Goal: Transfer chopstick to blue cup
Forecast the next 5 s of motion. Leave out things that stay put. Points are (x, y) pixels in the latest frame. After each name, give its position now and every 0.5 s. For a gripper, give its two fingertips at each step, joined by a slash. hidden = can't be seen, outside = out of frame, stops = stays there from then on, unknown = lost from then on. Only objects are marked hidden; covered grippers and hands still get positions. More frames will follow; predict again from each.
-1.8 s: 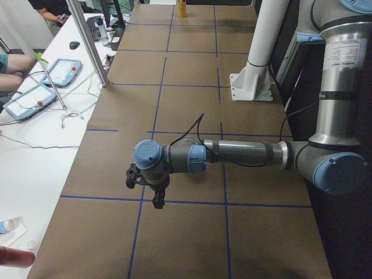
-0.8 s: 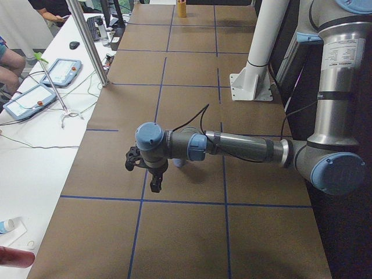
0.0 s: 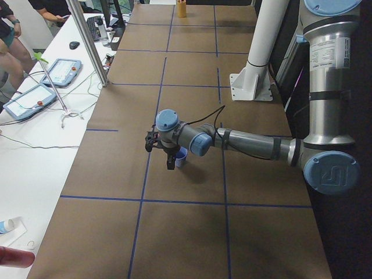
blue cup: (180, 157) (180, 157) (180, 157) (180, 152) (180, 127) (179, 101) (178, 78) stops
robot's left gripper: (173, 167)/(175, 150) (176, 170)/(178, 154) (180, 168)/(181, 155) (179, 162)/(179, 158) (178, 136)/(178, 135) (179, 92)/(179, 92) (179, 78)/(178, 77) (180, 79)/(180, 78) (179, 80)/(179, 79) (178, 83)/(178, 74) (176, 79)/(176, 69)

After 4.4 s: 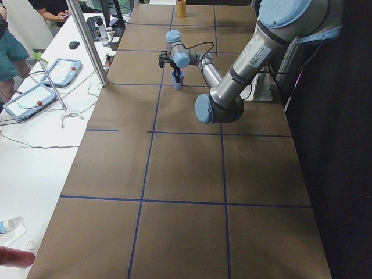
robot's left gripper: (179, 83)/(179, 76) (176, 80)/(176, 70) (175, 85)/(177, 74) (174, 88)/(176, 78) stops
robot's right gripper: (181, 2)/outside (181, 2)/outside (182, 3)/outside (180, 1)/outside (181, 0)/outside outside outside outside outside outside outside

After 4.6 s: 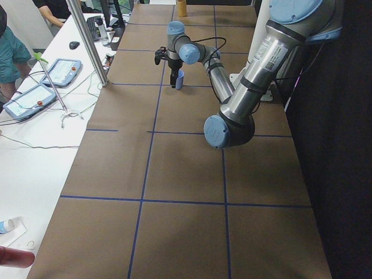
pink chopstick: hidden hidden hidden hidden hidden (168, 8) (170, 21) (173, 42) (174, 56) (173, 62) (172, 68)
robot's left gripper: (174, 88)/(177, 77) (174, 88)/(177, 78) (175, 89)/(177, 78) (175, 89)/(177, 78) (174, 93)/(177, 82) (162, 105)/(168, 94) (146, 127)/(155, 115) (139, 145)/(150, 133) (138, 149)/(149, 136) stops
robot's right gripper: outside outside outside outside outside outside (164, 12)/(165, 11) (170, 34)/(170, 33) (170, 44)/(170, 44) (172, 53)/(172, 52) (173, 57)/(174, 52)

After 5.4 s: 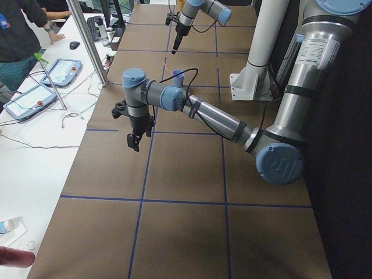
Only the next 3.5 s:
robot's left gripper: (137, 150)/(149, 137) (137, 161)/(147, 145) (147, 187)/(156, 168) (154, 193)/(161, 172) (157, 194)/(163, 173) (159, 198)/(165, 177) (163, 201)/(168, 180) (168, 206)/(172, 185)
robot's right gripper: (173, 55)/(176, 48) (176, 34)/(178, 28) (175, 14)/(175, 8) (175, 6)/outside (179, 6)/(180, 1) (184, 6)/(185, 2) stops

